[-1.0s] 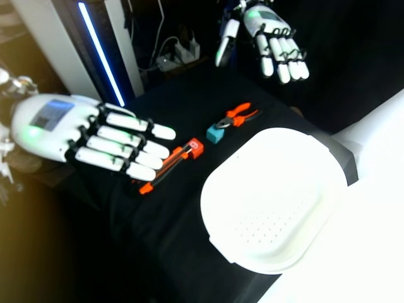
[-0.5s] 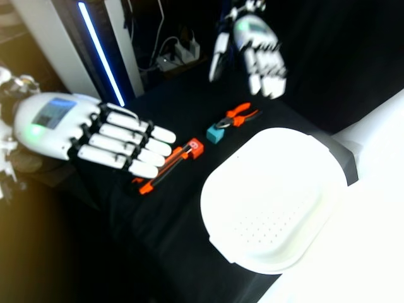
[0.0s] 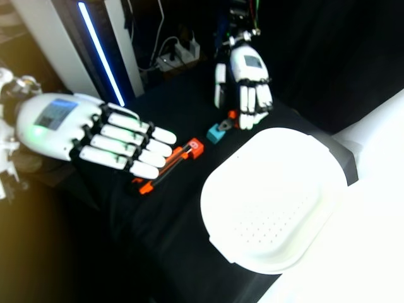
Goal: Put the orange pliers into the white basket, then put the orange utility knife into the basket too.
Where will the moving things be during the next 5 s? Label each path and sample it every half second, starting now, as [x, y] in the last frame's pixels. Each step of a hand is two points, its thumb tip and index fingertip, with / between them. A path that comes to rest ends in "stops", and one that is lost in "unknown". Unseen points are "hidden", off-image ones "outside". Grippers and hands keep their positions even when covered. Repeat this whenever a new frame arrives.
orange pliers: [239, 118] [234, 107] [239, 88] [272, 98] [267, 152] [264, 167] [272, 175] stops
orange utility knife: [162, 169] [162, 169] [162, 169] [162, 169] [162, 169] [162, 169] [162, 169] [160, 169] [150, 159] [166, 143] [220, 171]
left robot hand: [139, 119]/[174, 139] [137, 125]/[173, 143] [136, 125]/[172, 143] [137, 125]/[173, 143] [138, 122]/[175, 142] [140, 125]/[178, 141] [148, 136]/[185, 152] [158, 153]/[188, 167] [155, 143]/[178, 152] [180, 123]/[203, 111] [232, 141]/[258, 135]
right robot hand: [218, 105]/[243, 127] [217, 108]/[239, 114] [221, 82]/[241, 82] [250, 95]/[274, 96] [250, 148]/[278, 165] [246, 151]/[286, 172] [255, 99]/[305, 113] [255, 68]/[298, 69] [257, 63]/[302, 60] [252, 64]/[296, 62] [246, 66]/[289, 64]

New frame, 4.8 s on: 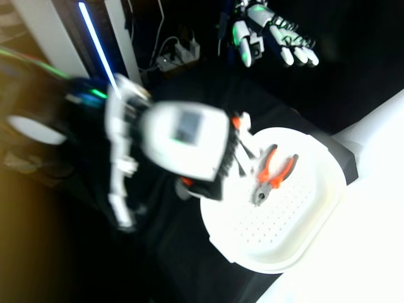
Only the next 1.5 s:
orange utility knife: [210, 155] [236, 195] [247, 211] [247, 211]
left robot hand: [224, 133]/[247, 121] [243, 153]/[273, 156] [205, 136]/[254, 149] [132, 85]/[188, 92]
right robot hand: [247, 65]/[290, 63] [244, 67]/[288, 66] [239, 62]/[289, 58] [234, 40]/[296, 30]

